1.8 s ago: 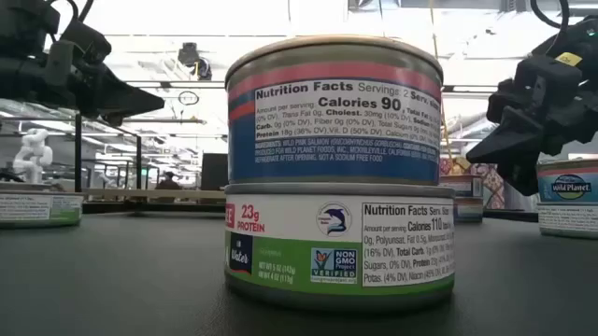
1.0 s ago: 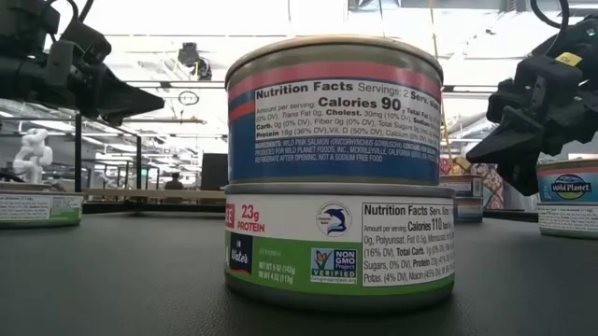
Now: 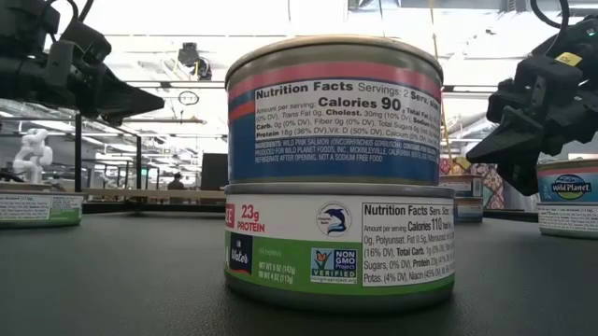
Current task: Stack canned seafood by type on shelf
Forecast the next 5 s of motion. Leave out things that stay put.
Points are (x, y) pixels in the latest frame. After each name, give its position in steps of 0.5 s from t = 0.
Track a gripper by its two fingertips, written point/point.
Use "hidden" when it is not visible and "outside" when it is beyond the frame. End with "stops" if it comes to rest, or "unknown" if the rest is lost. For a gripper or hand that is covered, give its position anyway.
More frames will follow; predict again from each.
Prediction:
left gripper: (163, 105)/(163, 101) (163, 105)/(163, 101) (163, 105)/(163, 101) (163, 105)/(163, 101) (163, 105)/(163, 101) (163, 105)/(163, 101) (158, 81)/(157, 74) (164, 65)/(162, 58) (156, 85)/(157, 82) (167, 79)/(169, 75) (190, 81)/(192, 78)
right gripper: (467, 159)/(467, 154) (467, 159)/(467, 154) (467, 159)/(467, 154) (467, 159)/(467, 154) (463, 149)/(463, 145) (462, 147)/(462, 142) (451, 91)/(451, 86) (426, 38)/(426, 33) (354, 6)/(358, 4) (296, 36)/(305, 34) (300, 61)/(319, 59)

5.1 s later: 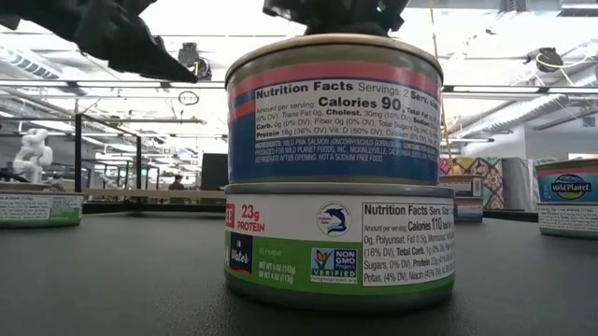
left gripper: (195, 82)/(197, 79) (208, 81)/(211, 77) (207, 88)/(210, 84) (205, 95)/(209, 91) (204, 99)/(208, 95) (204, 100)/(208, 96) (203, 100)/(208, 96) (202, 102)/(207, 98) (199, 110)/(205, 107) (189, 124)/(198, 119) (187, 131)/(195, 124)
right gripper: (304, 65)/(325, 63) (313, 101)/(346, 99) (336, 123)/(365, 121) (360, 145)/(385, 143) (388, 170)/(408, 168) (404, 182)/(417, 180) (407, 179)/(416, 177) (371, 143)/(380, 141) (311, 137)/(320, 135) (278, 154)/(286, 152) (265, 171)/(274, 169)

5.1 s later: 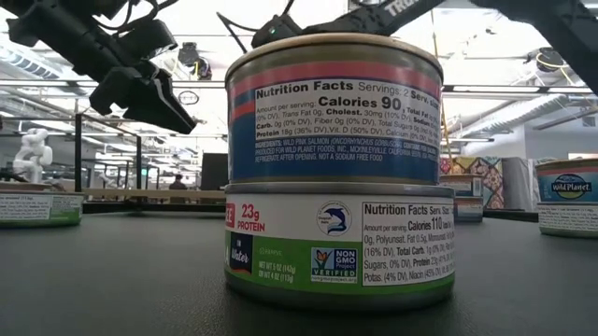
left gripper: (187, 133)/(195, 125) (197, 122)/(204, 116) (207, 112)/(212, 107) (234, 105)/(237, 101) (250, 147)/(262, 138) (249, 183)/(266, 172) (252, 202)/(271, 194) (254, 202)/(271, 196) (256, 203)/(271, 198) (254, 202)/(269, 197) (250, 189)/(271, 183)
right gripper: (263, 174)/(272, 172) (276, 131)/(285, 129) (288, 89)/(298, 87) (346, 28)/(349, 21) (370, 39)/(373, 30) (385, 50)/(386, 43) (383, 47)/(384, 40) stops

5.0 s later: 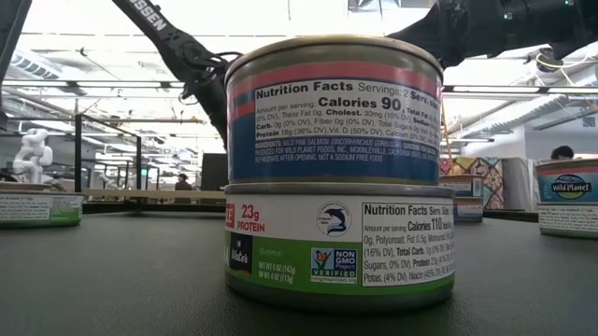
blue and pink salmon can: (335, 112) (335, 112) (335, 112) (335, 112) (335, 112) (335, 112) (335, 112) (335, 112) (323, 130) (297, 56) (234, 105)
green and white tuna can: (339, 246) (339, 246) (339, 246) (339, 246) (339, 246) (339, 246) (339, 246) (339, 246) (325, 233) stops
left gripper: (250, 189)/(271, 183) (250, 142)/(267, 135) (227, 91)/(241, 86) (215, 73)/(222, 65) (207, 89)/(239, 75) (198, 105)/(256, 84) (190, 120)/(273, 93) (221, 118)/(257, 103) (243, 99)/(263, 95) (254, 24)/(267, 19) (211, 85)/(219, 80)
right gripper: (380, 45)/(381, 38) (380, 45)/(381, 38) (380, 45)/(381, 38) (379, 42)/(380, 35) (380, 38)/(382, 28) (381, 34)/(383, 21) (382, 30)/(385, 13) stops

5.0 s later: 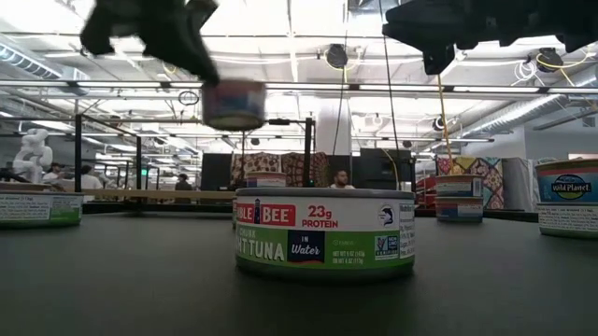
blue and pink salmon can: (234, 105) (184, 147) (169, 167) (162, 181) stops
left gripper: (211, 85)/(219, 80) (177, 137)/(183, 135) (170, 157)/(175, 154) (165, 173)/(170, 171) (162, 174)/(167, 171) (160, 158)/(166, 155) (160, 131)/(165, 128) (159, 104)/(164, 100) (22, 109)/(30, 105) (0, 157)/(6, 152) (0, 181)/(6, 177)
right gripper: (382, 31)/(385, 14) (382, 31)/(385, 14) (382, 31)/(385, 14) (382, 31)/(385, 14) (382, 31)/(385, 14) (383, 27)/(386, 11) (383, 22)/(387, 6) (384, 16)/(389, 1) (392, 0)/(397, 0) stops

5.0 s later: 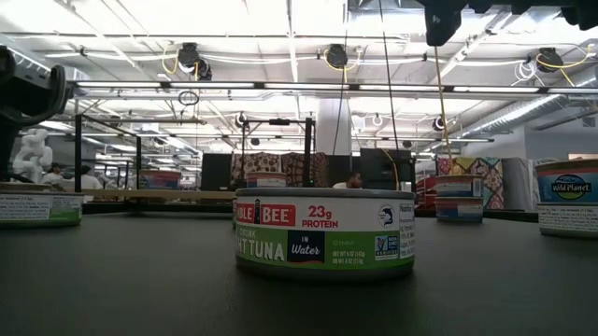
blue and pink salmon can: (15, 203) (15, 203) (21, 203) (41, 169) (83, 150) (115, 152) (132, 160) (144, 168) (142, 173) (140, 177) (139, 177)
left gripper: (0, 181)/(6, 177) (0, 189)/(7, 185) (0, 188)/(7, 185) (22, 156)/(30, 153) (66, 139)/(73, 136) (101, 141)/(108, 139) (122, 150)/(127, 148) (138, 158)/(143, 156) (136, 163)/(141, 161) (135, 169)/(139, 167) (135, 170)/(139, 168)
right gripper: (394, 0)/(399, 0) (368, 53)/(372, 37) (318, 61)/(319, 45) (315, 65)/(316, 49) stops

